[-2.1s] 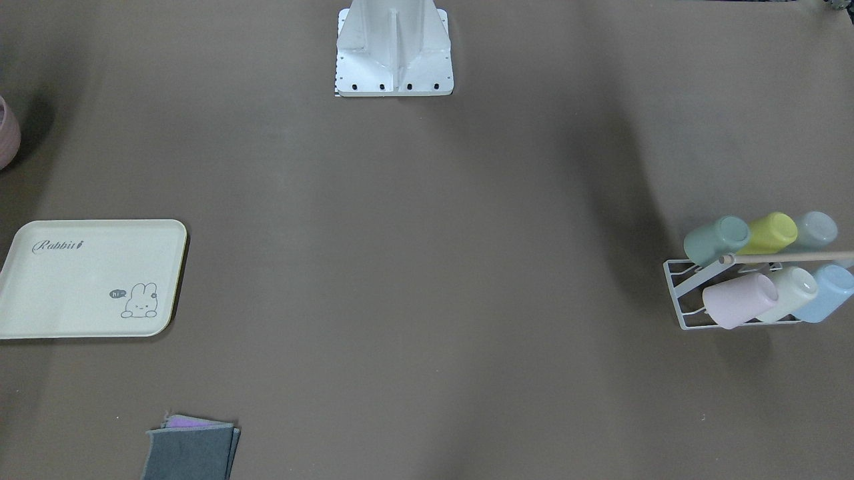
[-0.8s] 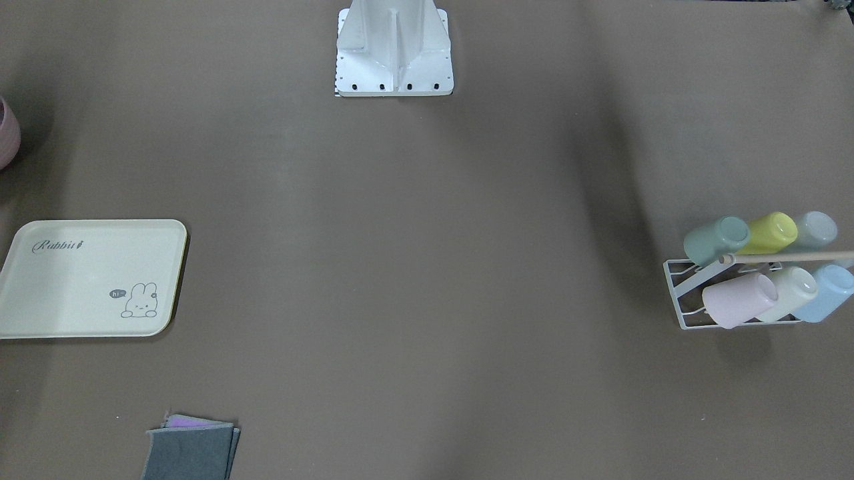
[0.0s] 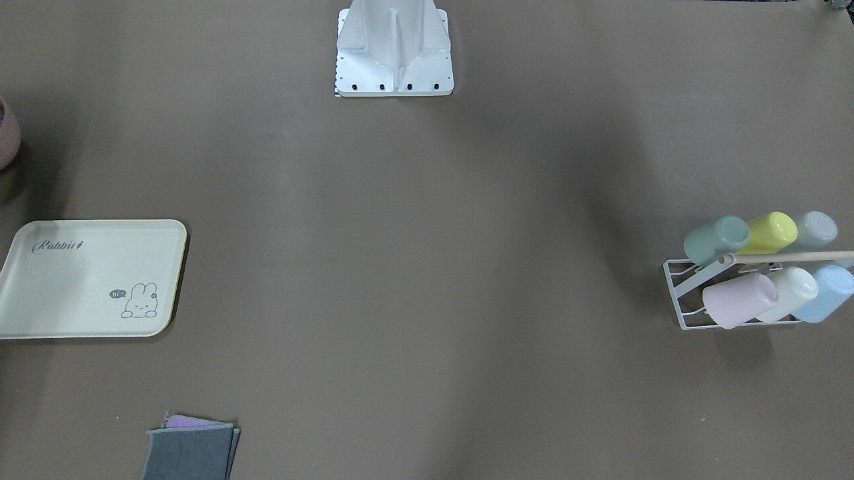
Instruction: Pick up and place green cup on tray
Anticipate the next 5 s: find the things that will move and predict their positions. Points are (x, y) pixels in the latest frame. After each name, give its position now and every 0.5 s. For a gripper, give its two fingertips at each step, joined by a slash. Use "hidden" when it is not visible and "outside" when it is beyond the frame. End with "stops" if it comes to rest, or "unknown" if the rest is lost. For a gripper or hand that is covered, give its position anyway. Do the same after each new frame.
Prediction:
robot's left gripper: outside (831, 155)/(767, 138) (761, 174)/(715, 141) (694, 184)/(675, 154) (694, 184)/(699, 158) (686, 188)/(708, 168) (692, 200)/(719, 180) (692, 208)/(723, 187) (682, 220)/(715, 198) (692, 229)/(725, 206) (698, 238)/(732, 214)
robot's right gripper: outside (39, 263)/outside (41, 265)/outside (38, 267)/outside (31, 264)/outside (25, 263)/(4, 263) (24, 266)/(8, 266) (19, 268)/(16, 268) (18, 269)/(15, 269) (1, 266)/outside outside

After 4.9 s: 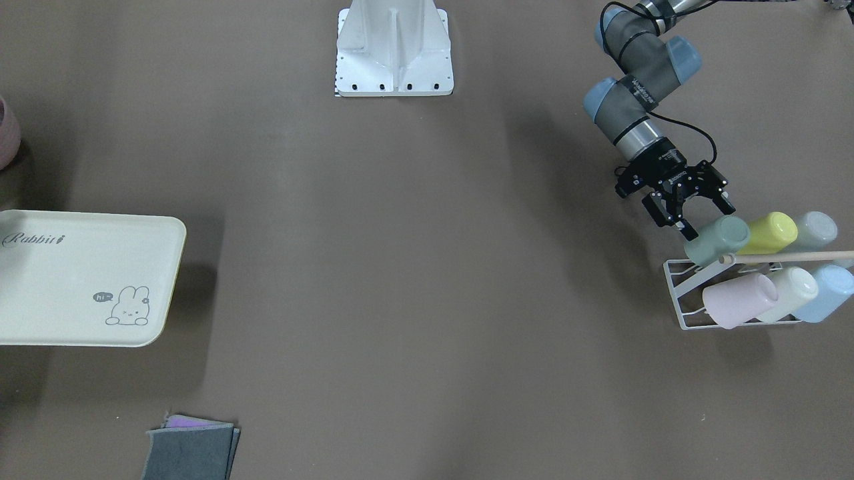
green cup: (717, 240) (717, 240) (717, 240) (718, 240) (724, 237) (730, 235) (734, 232) (726, 219) (717, 207) (686, 199) (590, 204)
white rabbit tray: (76, 277) (177, 255) (279, 233) (367, 215) (394, 218) (422, 221) (447, 224) stops
robot's left gripper: (696, 236)/(730, 213) (706, 243)/(739, 219) (700, 251)/(733, 226) (701, 253)/(734, 228) (704, 254)/(736, 229) (712, 254)/(737, 234) (726, 247)/(750, 229) (756, 217)/(781, 201) (743, 190)/(757, 191) (680, 208)/(667, 213) (593, 221)/(565, 214)
robot's right gripper: outside (61, 237)/(59, 237) (187, 222)/(185, 222) (292, 207)/(289, 208) (362, 197)/(360, 197) (375, 202)/(372, 203) (377, 211)/(354, 215) (304, 235)/(257, 248) (171, 211)/(124, 229) (72, 177)/(20, 193) outside

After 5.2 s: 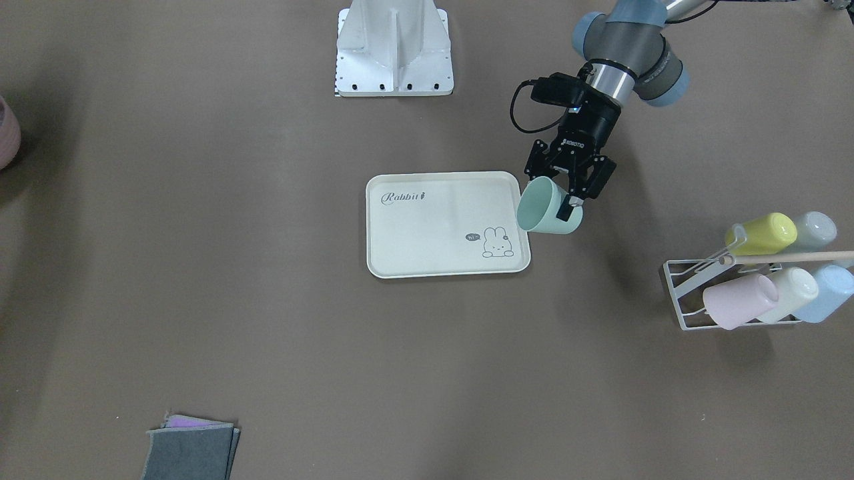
green cup: (550, 207) (509, 206) (468, 206) (441, 208) (433, 210) (428, 209) stops
robot's left gripper: (563, 219)/(534, 208) (511, 220)/(484, 200) (469, 222)/(446, 197) (449, 225)/(428, 198) (444, 227)/(423, 200) (438, 225)/(418, 198) (436, 224)/(416, 197) (437, 223)/(417, 196) (438, 221)/(418, 194) (440, 221)/(419, 192) (447, 222)/(420, 185)

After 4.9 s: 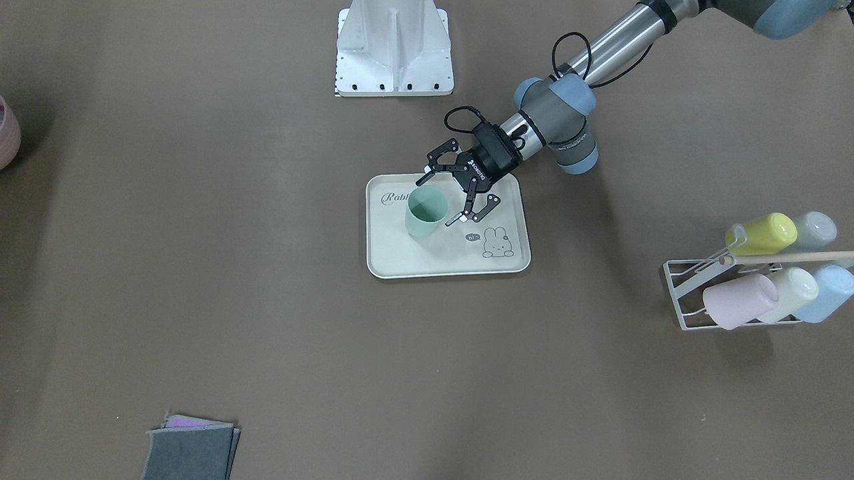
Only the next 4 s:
robot's left gripper: (447, 222)/(420, 185) (442, 216)/(416, 178) (448, 218)/(413, 178) (506, 270)/(455, 239) (716, 321)/(649, 307) outside/(844, 286) outside outside outside

